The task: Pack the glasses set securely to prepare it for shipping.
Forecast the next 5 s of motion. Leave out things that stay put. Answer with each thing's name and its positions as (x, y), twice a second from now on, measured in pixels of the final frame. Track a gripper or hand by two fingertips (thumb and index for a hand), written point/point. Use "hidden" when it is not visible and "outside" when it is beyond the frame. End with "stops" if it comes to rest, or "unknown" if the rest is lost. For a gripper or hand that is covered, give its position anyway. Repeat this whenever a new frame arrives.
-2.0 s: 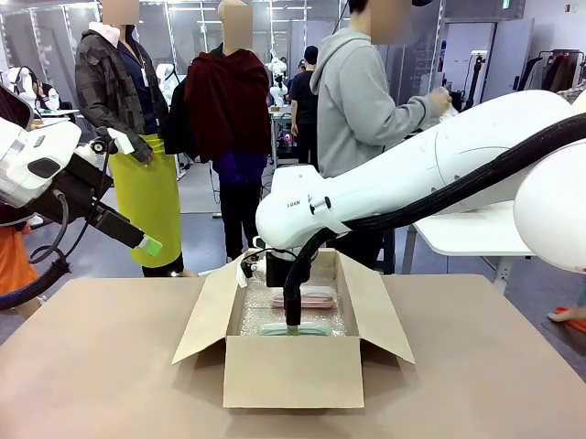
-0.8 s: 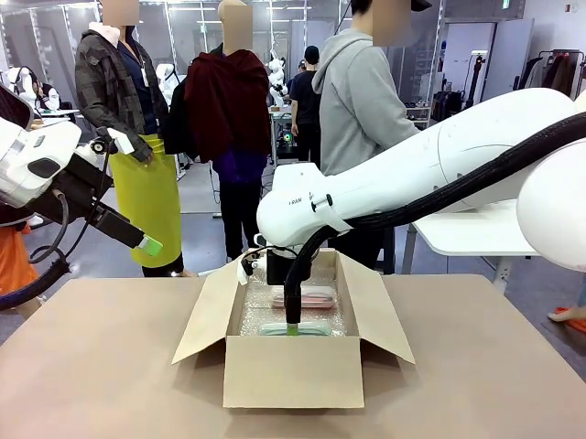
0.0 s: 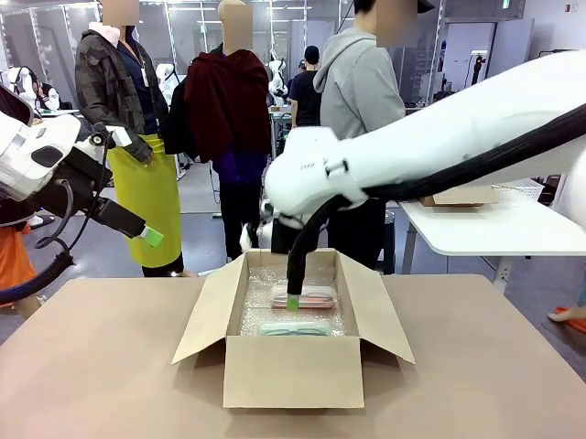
hand on the left: outside outside outside outside (430, 176)/(433, 182) (425, 187)/(439, 189) (419, 198)/(444, 196) (415, 199)/(445, 198) stops
robot's left gripper: (159, 242)/(139, 233) (161, 252)/(139, 247) (169, 259)/(146, 263) (170, 268)/(147, 276) (172, 270)/(148, 278) (173, 281)/(155, 299) (190, 287)/(175, 310) (199, 296)/(184, 320) (207, 301)/(194, 328) (201, 303)/(199, 312) (197, 297)/(196, 307)
robot's right gripper: (293, 287)/(291, 307) (351, 251)/(336, 270) (437, 271)/(413, 284) (482, 255)/(450, 262) (472, 259)/(442, 266) stops

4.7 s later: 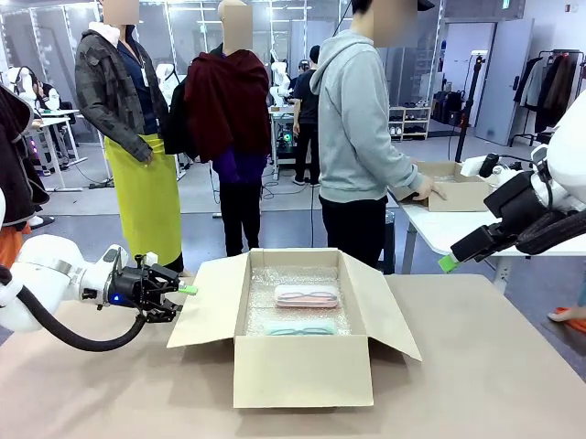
cardboard box with glasses cases: (297, 323) (297, 323) (295, 323) (289, 324) (229, 326) (157, 327) (115, 326) (109, 329) stops
mint green glasses case: (300, 330) (301, 330) (299, 330) (294, 331) (239, 334) (173, 335) (131, 333) (125, 336) stops
pink glasses case: (307, 296) (307, 296) (306, 296) (302, 296) (254, 299) (192, 299) (153, 297) (148, 300) stops
cardboard box with only bubble wrap: (448, 185) (448, 185) (448, 185) (448, 185) (448, 185) (448, 185) (441, 185) (433, 170) (413, 157) (385, 181) (344, 220)
hand on the left: (414, 198)/(445, 198) (414, 198)/(445, 198) (414, 198)/(445, 198) (414, 198)/(445, 198) (414, 199)/(445, 198) (415, 199)/(444, 199) (412, 193)/(436, 199) (417, 162)/(419, 177) (389, 158)/(376, 168) (337, 178)/(325, 188) (294, 184)/(281, 194)
robot's left gripper: (198, 296)/(196, 313) (197, 299)/(197, 303) (198, 301)/(198, 301) (195, 300)/(195, 301) (137, 295)/(137, 296) (62, 300)/(62, 301) (10, 298)/(10, 299) (4, 302)/(4, 303) (4, 302)/(4, 303) (0, 288)/(2, 315) outside

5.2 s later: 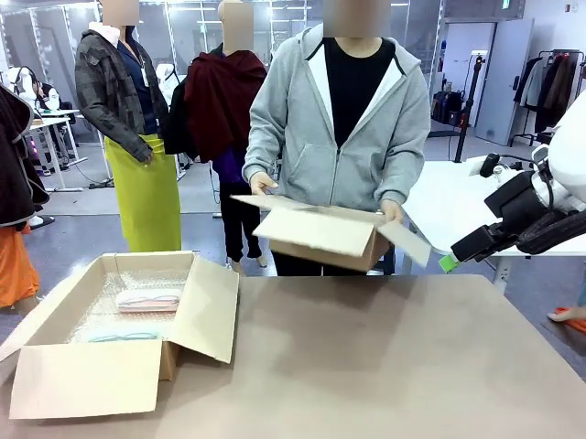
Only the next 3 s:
cardboard box with only bubble wrap: (328, 235) (303, 289) (287, 321) stops
hand on the left: (277, 186)/(263, 197) (254, 217)/(244, 226) (235, 242)/(227, 250) (231, 252)/(222, 256) (256, 252)/(249, 258) (303, 245)/(295, 252) (349, 238)/(341, 245)
hand on the right: (389, 221)/(396, 227) (348, 245)/(357, 245) (333, 252)/(339, 256) (353, 238)/(355, 246) (370, 228)/(374, 231) outside outside
robot's left gripper: outside outside (31, 226)/(31, 216) (61, 238)/(60, 220) stops

